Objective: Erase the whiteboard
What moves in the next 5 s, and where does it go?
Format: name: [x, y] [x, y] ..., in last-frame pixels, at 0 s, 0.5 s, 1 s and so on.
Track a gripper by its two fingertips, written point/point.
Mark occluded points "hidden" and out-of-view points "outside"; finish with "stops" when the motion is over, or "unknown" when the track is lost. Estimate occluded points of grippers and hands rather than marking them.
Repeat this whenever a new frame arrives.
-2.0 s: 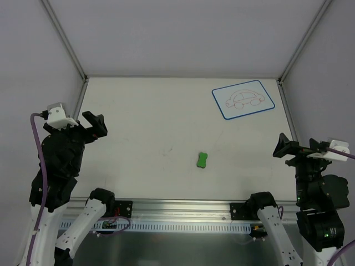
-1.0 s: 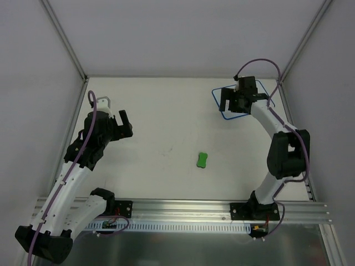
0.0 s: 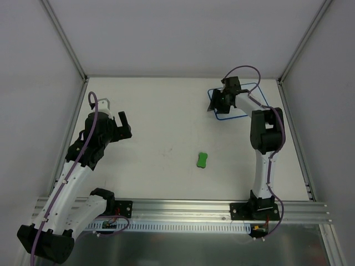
blue-framed whiteboard: [239, 101] [208, 120] [191, 131] [189, 133] [188, 133] [180, 133] [172, 133] [168, 133] [168, 133] [175, 139] [179, 142]
robot's left gripper: [109, 130]/[129, 127] [108, 131]/[129, 127] [110, 131]/[130, 127] [129, 120]/[147, 119] [128, 123]/[147, 122] [129, 131]/[147, 128] [127, 134]/[143, 131] [134, 130]/[143, 128] [139, 131]/[140, 131] [145, 147]/[146, 147] [150, 154]/[150, 154]
robot's right gripper: [208, 110]/[216, 113] [166, 134]/[172, 133] [161, 155]/[169, 151] [209, 131]/[221, 132] [214, 132]/[219, 133] [203, 137]/[205, 137] [195, 141]/[202, 140] [205, 140]/[222, 137] [209, 149]/[227, 147] [204, 153]/[221, 153] [194, 158]/[210, 157]

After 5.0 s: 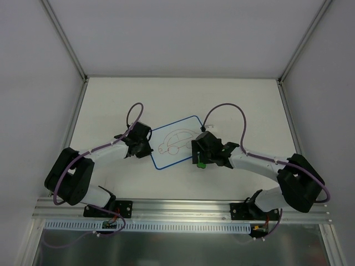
green eraser: [202, 160] [202, 160] [201, 158] [192, 147] [189, 145] [189, 146] [189, 146] [189, 146] [189, 146] [189, 146] [180, 144]
robot's right gripper: [194, 158]/[210, 157] [198, 157]/[208, 158] [202, 155]/[203, 155] [193, 137]/[193, 137] [187, 142]/[196, 140] [183, 145]/[193, 141] [184, 148]/[191, 145] [184, 148]/[193, 144] [184, 145]/[191, 142] [186, 145]/[190, 143] [170, 148]/[173, 146]

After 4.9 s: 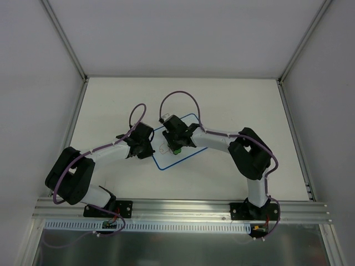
green eraser: [175, 147] [201, 132] [184, 144] [201, 139] [181, 140] [186, 143] [179, 149] [172, 152] [194, 134] [171, 142] [177, 136]
robot's right gripper: [172, 147]/[175, 145] [198, 132]/[202, 131] [182, 143]/[185, 142] [199, 138]/[203, 138] [179, 140]/[183, 139] [170, 147]/[174, 146] [180, 147]/[184, 145] [167, 153]/[170, 151] [199, 130]/[203, 129] [169, 140]/[173, 138] [179, 131]/[183, 130]

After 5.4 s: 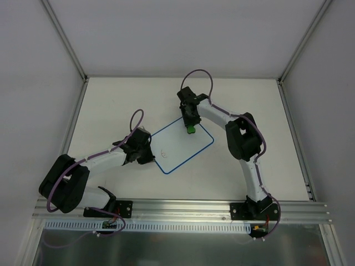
green eraser: [190, 126] [169, 143] [166, 154] [171, 160] [180, 156] [193, 147] [225, 135] [246, 133] [248, 136] stops
robot's left gripper: [154, 160]/[154, 160] [154, 160]/[155, 160] [154, 160]/[155, 160] [155, 160]/[155, 160] [155, 160]/[155, 159] [155, 159]/[155, 159] [152, 160]/[152, 160] [151, 160]/[151, 160] [143, 151]/[156, 147] [112, 115]/[135, 112] [48, 115]/[76, 111]
robot's right gripper: [188, 126]/[192, 126] [162, 147]/[166, 145] [161, 150]/[164, 148] [169, 161]/[172, 158] [174, 160]/[177, 158] [193, 145]/[197, 144] [227, 131]/[231, 131] [247, 133]/[251, 134] [244, 126]/[261, 133] [279, 101]/[305, 109] [289, 120]/[319, 126]

